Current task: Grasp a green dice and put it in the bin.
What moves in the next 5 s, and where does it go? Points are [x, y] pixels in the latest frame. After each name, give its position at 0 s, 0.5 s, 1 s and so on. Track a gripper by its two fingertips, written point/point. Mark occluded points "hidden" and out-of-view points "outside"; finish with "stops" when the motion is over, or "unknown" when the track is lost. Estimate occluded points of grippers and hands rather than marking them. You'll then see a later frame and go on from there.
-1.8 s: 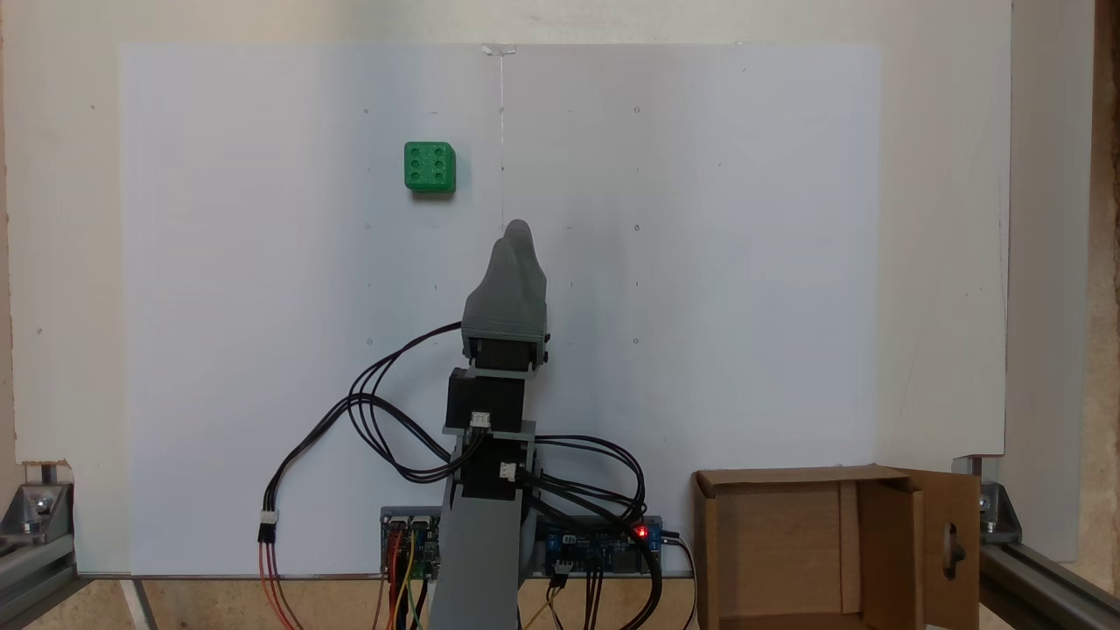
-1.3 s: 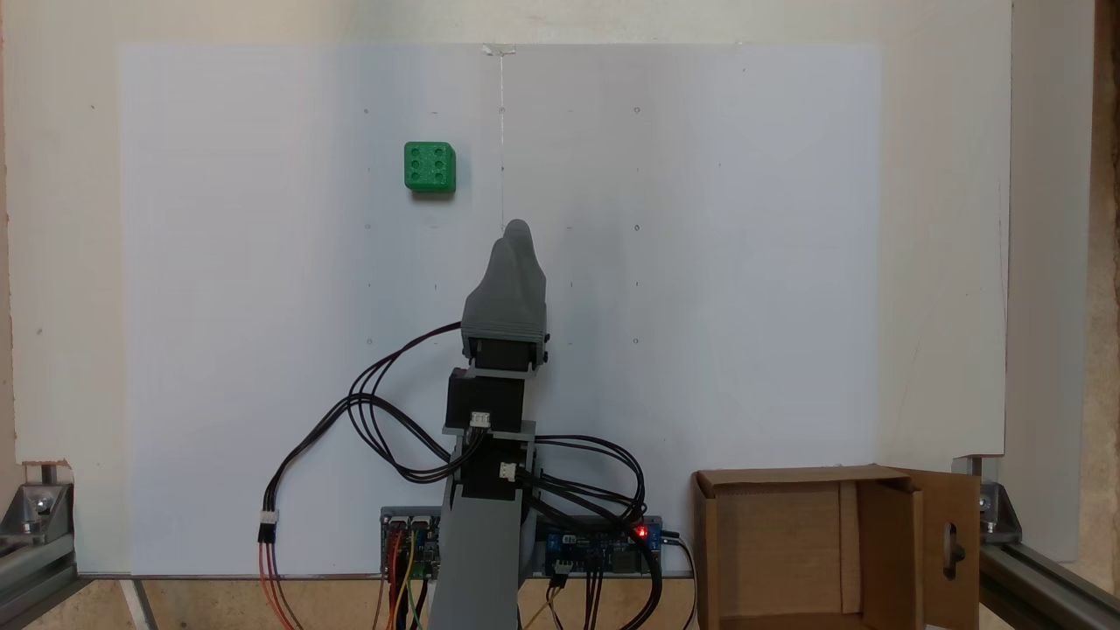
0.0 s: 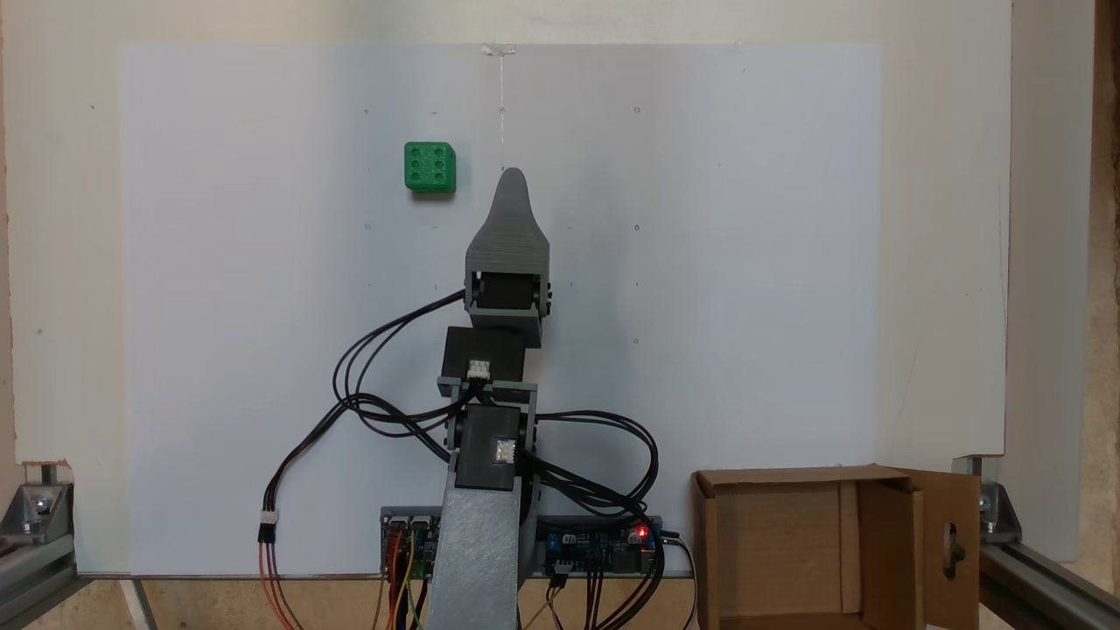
gripper: [509, 165]/[513, 199] [508, 177]/[508, 241] [455, 141]/[460, 220] [412, 104]/[414, 185] [410, 93]/[407, 174] [414, 84]/[409, 165] [431, 89]/[423, 166] [426, 93]/[419, 169] [416, 94]/[411, 170] [417, 100]/[412, 175] [419, 93]/[414, 166]

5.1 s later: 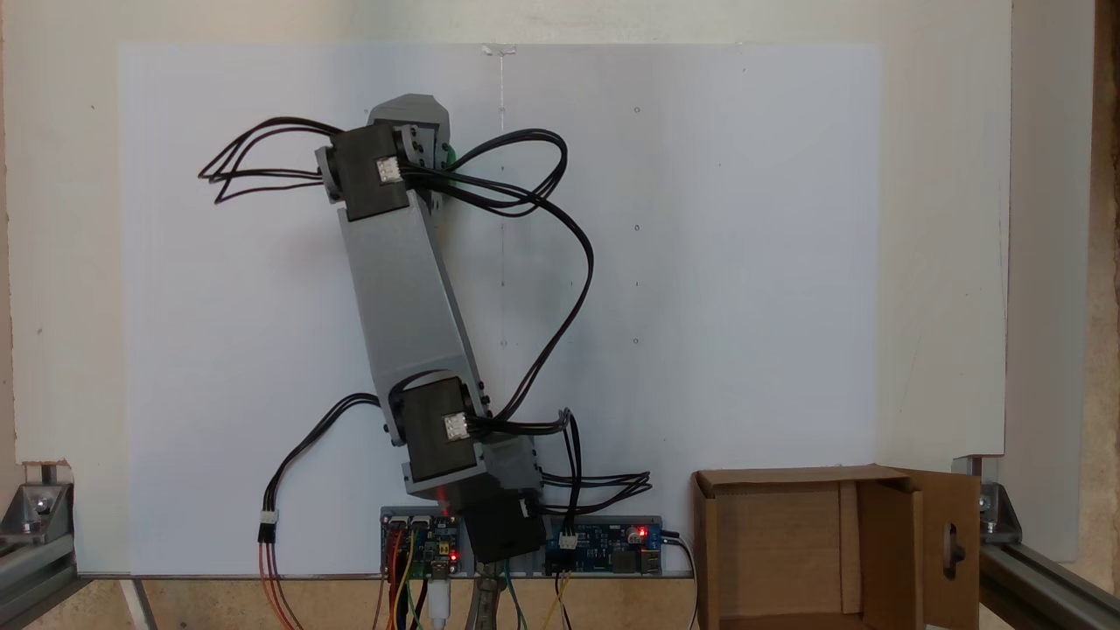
green dice: [429, 168] [430, 170] [432, 173] [434, 174] [436, 175] [441, 178] hidden hidden hidden [802, 483] [821, 551]
gripper: [418, 94]/[414, 167] [424, 103]/[419, 173] [429, 112]/[424, 179] [435, 118]/[429, 183] [439, 126]/[433, 182] [443, 146]/[439, 179] [432, 137]/[428, 173] [431, 142]/[426, 182] [759, 260]/[724, 284] [880, 510]/[837, 513] [887, 573]/[845, 571]

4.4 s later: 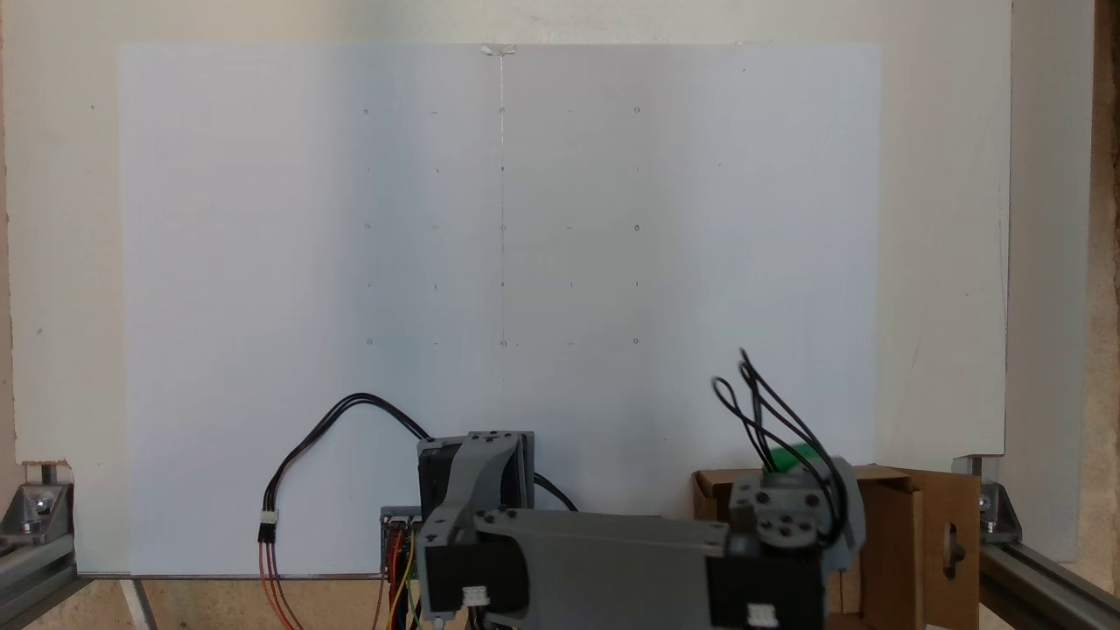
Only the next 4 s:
green dice: [798, 469] [817, 538] [807, 559] [791, 570] [781, 576] stops
gripper: [866, 478]/[822, 482] [887, 572]/[847, 570] [971, 571]/[885, 567] [913, 195]/[830, 236] [455, 98]/[465, 167] [499, 135]/[502, 175] [510, 174]/[512, 191] [462, 244]/[469, 216] [470, 274]/[476, 247]

